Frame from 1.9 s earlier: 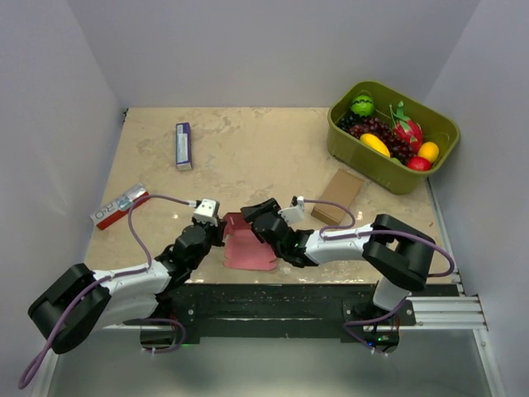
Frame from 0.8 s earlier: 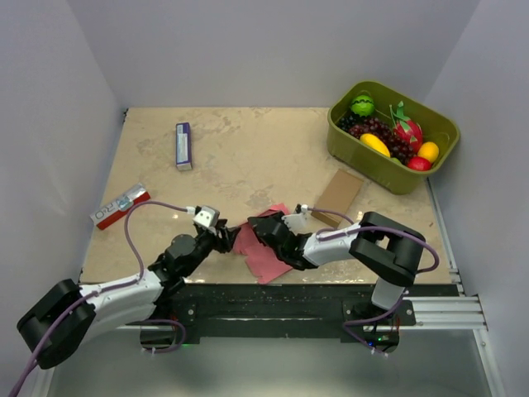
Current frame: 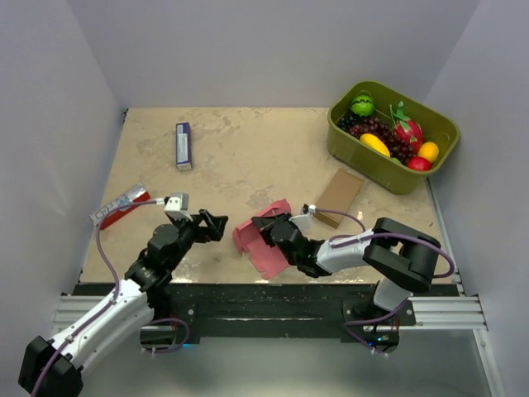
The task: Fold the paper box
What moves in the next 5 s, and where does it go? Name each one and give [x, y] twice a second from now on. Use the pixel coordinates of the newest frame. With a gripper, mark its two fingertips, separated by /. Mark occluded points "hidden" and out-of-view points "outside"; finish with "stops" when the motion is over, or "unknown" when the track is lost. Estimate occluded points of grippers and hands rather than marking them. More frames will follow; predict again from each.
pink paper box: [264, 237] [266, 235] [267, 233] [267, 233] [269, 234] [273, 237] [276, 237] stops
robot's left gripper: [203, 215]/[226, 216] [215, 238]/[232, 242] [228, 238]/[240, 244] [236, 235]/[244, 242] [230, 225]/[243, 235] [217, 234]/[232, 238] [235, 242]/[246, 249] [241, 240]/[250, 248] [244, 237]/[252, 244] [245, 234]/[254, 241] [243, 232]/[257, 240]
robot's right gripper: [254, 218]/[254, 218] [256, 217]/[256, 217] [255, 215]/[255, 215] [254, 215]/[255, 215] [257, 218]/[257, 218] [264, 221]/[264, 221] stops

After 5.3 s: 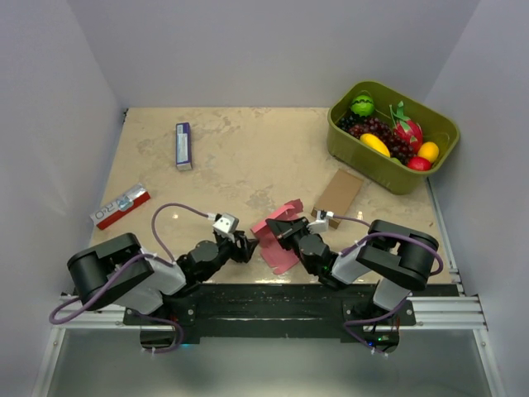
pink paper box: [279, 236] [279, 234] [278, 236] [276, 239] [272, 240] [267, 240] [263, 243] [258, 249] [255, 249] stops
robot's left gripper: [244, 230]/[258, 238] [246, 228]/[261, 234] [249, 224]/[260, 228] [253, 220]/[257, 221] [255, 217]/[257, 217] [255, 217]/[257, 218] [244, 220]/[246, 222] [245, 229]/[247, 230] [245, 226]/[246, 227] [243, 222]/[245, 223] [241, 219]/[243, 220]
robot's right gripper: [267, 220]/[267, 220] [268, 219]/[268, 219] [268, 219]/[269, 219] [269, 219]/[269, 220] [270, 222]/[270, 222] [277, 216]/[284, 226] [297, 226]/[318, 231] [287, 247]/[307, 243] [291, 253]/[292, 253] stops

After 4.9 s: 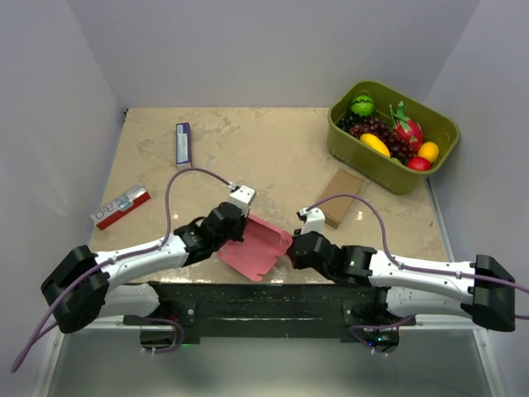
robot's left gripper: [242, 220]/[244, 221] [242, 217]/[244, 218] [232, 220]/[234, 220] [230, 222]/[232, 222] [230, 223]/[231, 223] stops
robot's right gripper: [288, 251]/[289, 251] [288, 250]/[288, 250] [279, 245]/[297, 243] [260, 232]/[274, 234] [260, 230]/[273, 233] [259, 220]/[271, 223] [263, 218]/[275, 222] [264, 228]/[273, 230] [261, 231]/[270, 234] [264, 229]/[273, 231] [262, 232]/[269, 234]

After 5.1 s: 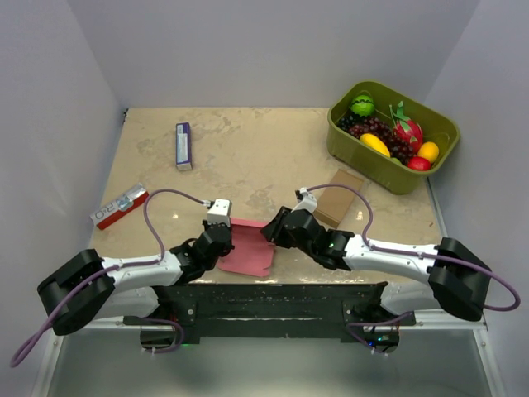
pink paper box: [247, 246] [247, 246] [248, 246] [250, 245] [251, 244] [255, 244] [261, 246] stops
robot's left gripper: [228, 226]/[230, 226] [229, 226]/[231, 226] [230, 226]/[231, 226] [229, 226]/[231, 226] [230, 227]/[231, 227] [232, 227]/[233, 227] [243, 224]/[244, 225] stops
robot's right gripper: [261, 230]/[268, 232] [264, 224]/[270, 226] [265, 224]/[271, 226] [262, 218]/[268, 221] [263, 218]/[264, 219] [264, 216]/[268, 220] [269, 240]/[278, 243] [277, 245]/[291, 247] [280, 238]/[291, 240] [281, 236]/[286, 237] [277, 234]/[281, 234]

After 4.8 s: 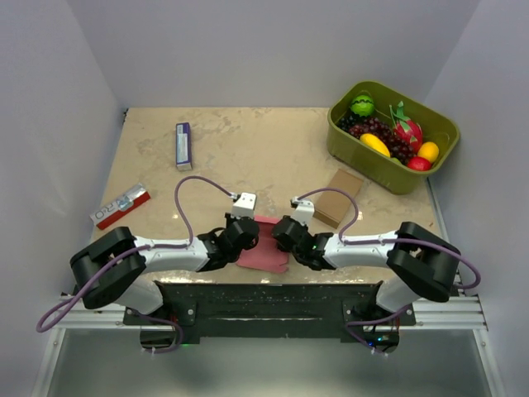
robot's right gripper: [278, 236]/[282, 236] [275, 233]/[280, 234] [273, 214]/[293, 215] [305, 219]/[324, 223] [293, 229]/[310, 229] [289, 238]/[300, 236] [284, 237]/[294, 233] [278, 244]/[286, 238] [277, 237]/[285, 231] [277, 228]/[283, 224] [279, 218]/[280, 217]

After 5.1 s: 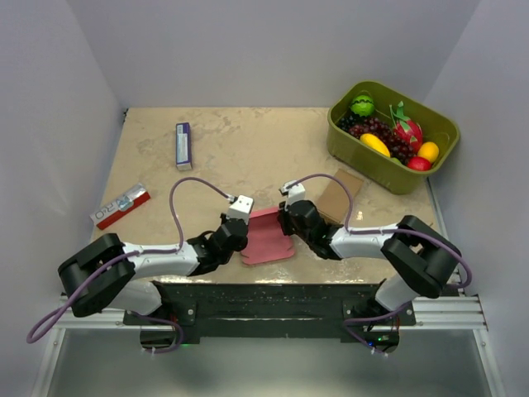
pink paper box: [265, 236] [265, 236] [266, 235] [265, 235] [264, 236] [261, 236] [259, 233] [263, 229] [266, 228] [265, 234] [253, 218]
robot's left gripper: [242, 224]/[244, 224] [241, 222]/[243, 223] [243, 219]/[245, 220] [243, 217]/[245, 217] [249, 216]/[250, 217] [246, 217]/[262, 227] [223, 212]/[244, 222] [240, 194]/[257, 207] [266, 226]/[275, 240] [272, 243]/[276, 252] [265, 242]/[268, 248]
robot's right gripper: [278, 217]/[280, 217] [280, 216]/[282, 216] [284, 213]/[286, 214] [284, 218]/[296, 219] [278, 228]/[302, 225] [275, 227]/[299, 219] [269, 226]/[290, 220] [271, 236]/[294, 238] [278, 228]/[299, 235] [289, 226]/[309, 234] [289, 230]/[310, 237]

